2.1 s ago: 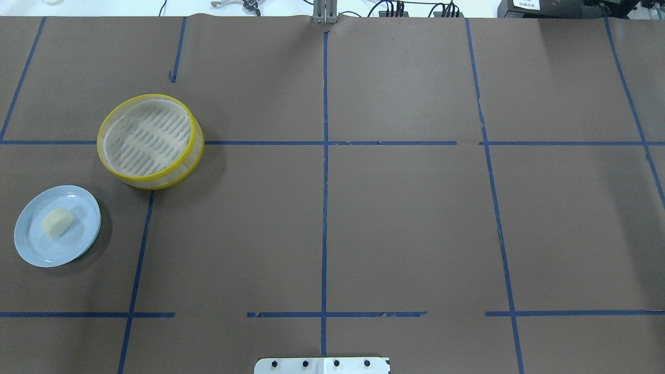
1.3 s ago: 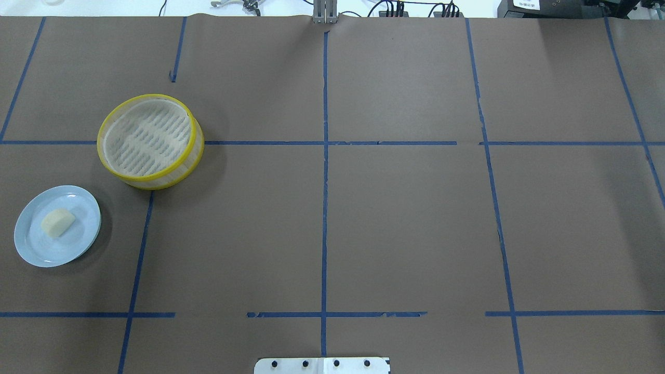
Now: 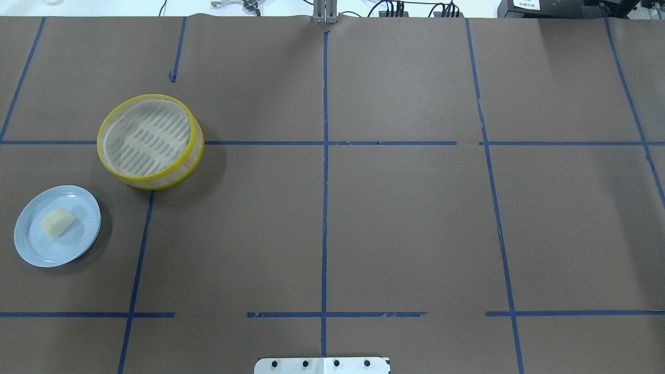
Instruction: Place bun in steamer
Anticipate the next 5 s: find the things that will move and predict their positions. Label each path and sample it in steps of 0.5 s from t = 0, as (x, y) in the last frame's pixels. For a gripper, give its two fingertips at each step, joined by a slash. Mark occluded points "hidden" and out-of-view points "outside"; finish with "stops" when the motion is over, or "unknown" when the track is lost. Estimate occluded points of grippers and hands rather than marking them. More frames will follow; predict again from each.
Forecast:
white steamed bun: (58, 222) (58, 222) (58, 222) (58, 222) (58, 222) (58, 222) (59, 222) (60, 223) (55, 219) (34, 204) (34, 149)
robot's left gripper: outside outside/(40, 207) (18, 218)/(58, 222) (24, 222)/(63, 227) (36, 223)/(74, 228) (39, 224)/(75, 230) (48, 227)/(71, 230) (54, 228)/(64, 229) (55, 227)/(59, 228) (35, 218)/(40, 219) (26, 158)/(32, 159)

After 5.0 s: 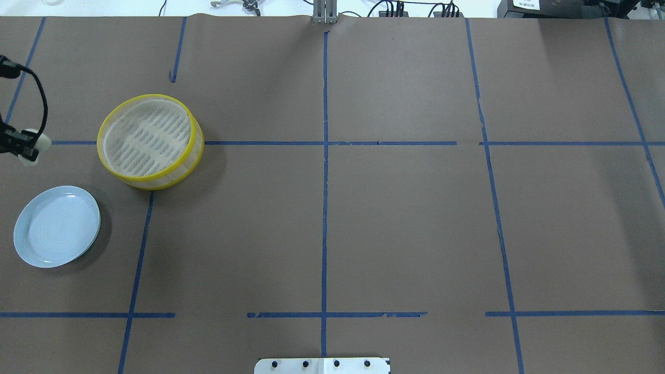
white steamed bun: (34, 146) (99, 119) (141, 128) (150, 142) (152, 147) stops
robot's left gripper: (27, 155)/(34, 156) (89, 117)/(95, 119) (133, 136)/(138, 137) (140, 149)/(149, 151) (128, 142)/(159, 151) (82, 101)/(123, 113) outside outside outside stops

